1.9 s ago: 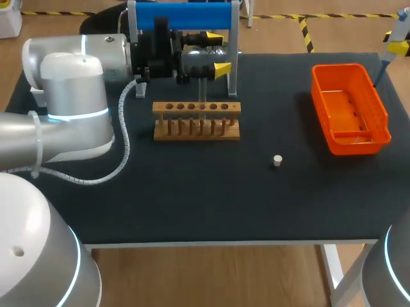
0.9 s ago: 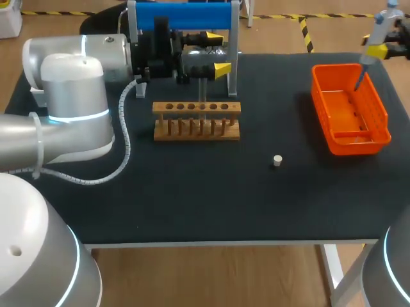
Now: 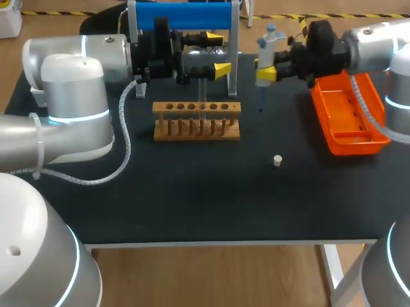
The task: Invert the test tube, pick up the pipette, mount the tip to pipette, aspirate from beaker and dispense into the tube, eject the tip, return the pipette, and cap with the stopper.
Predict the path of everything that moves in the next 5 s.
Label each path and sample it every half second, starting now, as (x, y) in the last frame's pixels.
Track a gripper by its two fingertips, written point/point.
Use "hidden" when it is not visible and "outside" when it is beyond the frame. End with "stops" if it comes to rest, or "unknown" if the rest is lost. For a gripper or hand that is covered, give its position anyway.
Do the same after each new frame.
white and blue pipette: (266, 62) (242, 61) (229, 59) (224, 59) (222, 61) (221, 62) (221, 63) (221, 63) (221, 63) (221, 63) (218, 62)
robot's left gripper: (224, 40)/(231, 64) (224, 40)/(231, 64) (224, 40)/(231, 64) (224, 40)/(231, 64) (225, 45)/(230, 59) (226, 47)/(228, 54) stops
robot's right gripper: (254, 73)/(252, 66) (228, 70)/(226, 63) (216, 68)/(215, 61) (211, 68)/(210, 61) (208, 68)/(207, 62) (209, 70)/(208, 63) (228, 71)/(224, 49) (241, 52)/(244, 32) (219, 29)/(225, 10) (214, 31)/(220, 14) (215, 31)/(221, 13)

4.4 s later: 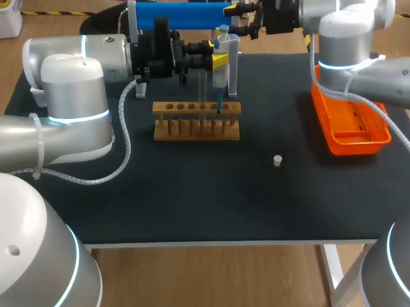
white and blue pipette: (221, 63) (221, 63) (205, 56) (160, 45) (141, 37) (141, 33) (145, 32) (148, 32) (152, 32) stops
robot's left gripper: (226, 49)/(228, 55) (226, 49)/(228, 55) (215, 42)/(218, 48) (159, 29)/(164, 33) (139, 21)/(145, 24) (139, 12)/(146, 14) (142, 11)/(150, 13) (144, 8)/(152, 9) (146, 8)/(154, 8) stops

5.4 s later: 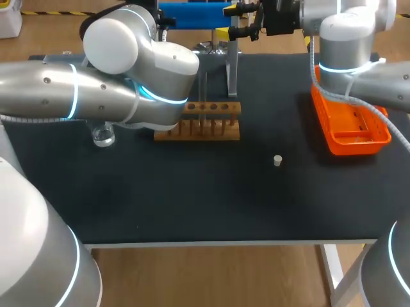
robot's left gripper: (149, 11)/(157, 12) (148, 13)/(157, 13) (149, 15)/(157, 16) (143, 14)/(164, 15) (140, 3)/(170, 5) (152, 5)/(182, 12) (162, 15)/(189, 30) (175, 34)/(191, 56) (188, 46)/(195, 68) (197, 56)/(205, 78) (203, 68)/(209, 89)

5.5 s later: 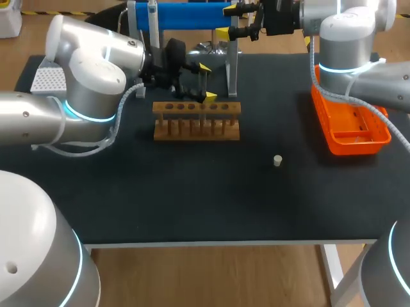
robot's right gripper: (215, 31)/(221, 14) (215, 31)/(221, 14) (215, 31)/(221, 14) (215, 31)/(221, 14) (243, 51)/(251, 32) (285, 106)/(295, 85) (297, 152)/(309, 130) (284, 172)/(297, 150) (274, 169)/(288, 150) (272, 168)/(284, 152) (272, 165)/(281, 154)

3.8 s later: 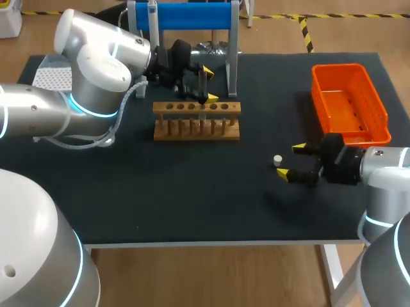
small white stopper: (277, 161) (277, 161) (277, 161) (277, 161) (277, 161) (277, 157) (276, 154) (275, 127) (266, 91) (247, 72) (227, 60)
robot's right gripper: (277, 171)/(290, 151) (272, 169)/(285, 152) (273, 166)/(282, 154) (272, 163)/(279, 154) (270, 163)/(277, 154) (270, 163)/(277, 155) (271, 159)/(274, 156) (269, 131)/(272, 126) (262, 92)/(264, 88) (242, 70)/(243, 66) (222, 63)/(222, 59)

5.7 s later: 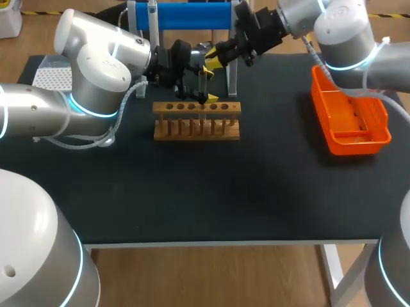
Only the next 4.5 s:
small white stopper: (210, 62) (205, 64) (203, 67) (202, 68) stops
robot's right gripper: (205, 66)/(204, 62) (199, 68)/(199, 64) (198, 71)/(197, 67) (198, 70)/(197, 67) (197, 70)/(197, 66) (197, 72)/(196, 68) (198, 74)/(197, 71) (202, 77)/(199, 64) (212, 77)/(205, 55) (204, 69)/(201, 61)

